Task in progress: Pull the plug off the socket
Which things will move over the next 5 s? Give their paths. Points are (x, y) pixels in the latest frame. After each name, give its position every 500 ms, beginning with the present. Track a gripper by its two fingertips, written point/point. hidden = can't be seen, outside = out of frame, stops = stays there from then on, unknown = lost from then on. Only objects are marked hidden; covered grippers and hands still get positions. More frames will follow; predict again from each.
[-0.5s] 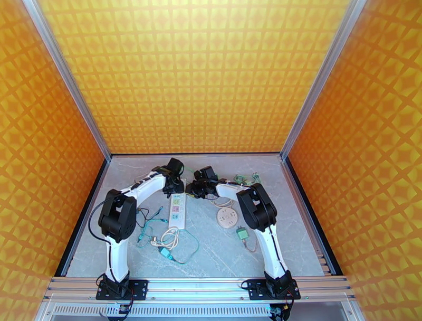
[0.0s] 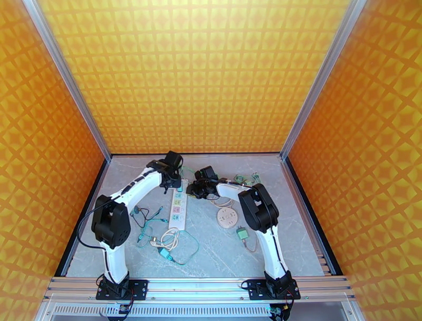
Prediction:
left gripper: (171, 186)/(179, 186) (161, 193)/(169, 194) (151, 199)/(160, 202) (147, 200)/(156, 204) (146, 196)/(161, 199) (153, 192)/(168, 194) (165, 190)/(178, 191) (173, 188)/(184, 189) stops
right gripper: (187, 192)/(187, 189) (191, 191)/(191, 187) (195, 189)/(196, 185) (197, 185)/(198, 181) (192, 186)/(193, 182) (188, 190)/(189, 186) (187, 193)/(187, 189) (187, 190)/(187, 187) (187, 187)/(187, 184) stops

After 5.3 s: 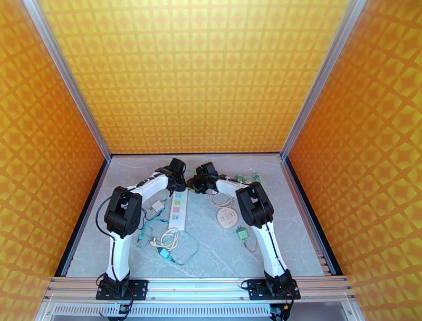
left gripper: (176, 189)/(184, 189) (175, 188)/(183, 188) (178, 188)/(186, 188) (181, 188)/(189, 188) (195, 203)/(203, 206) (201, 211)/(207, 215) (201, 213)/(211, 219) (158, 189)/(173, 191) (125, 192)/(140, 194) (127, 196)/(142, 196) (129, 198)/(143, 198)
right gripper: (186, 186)/(187, 183) (186, 187)/(187, 184) (193, 182)/(194, 179) (200, 178)/(201, 174) (228, 180)/(230, 177) (238, 180)/(240, 177) (239, 180)/(241, 177) (245, 188)/(251, 184) (242, 196)/(254, 193) (243, 198)/(255, 197) (243, 200)/(256, 199)

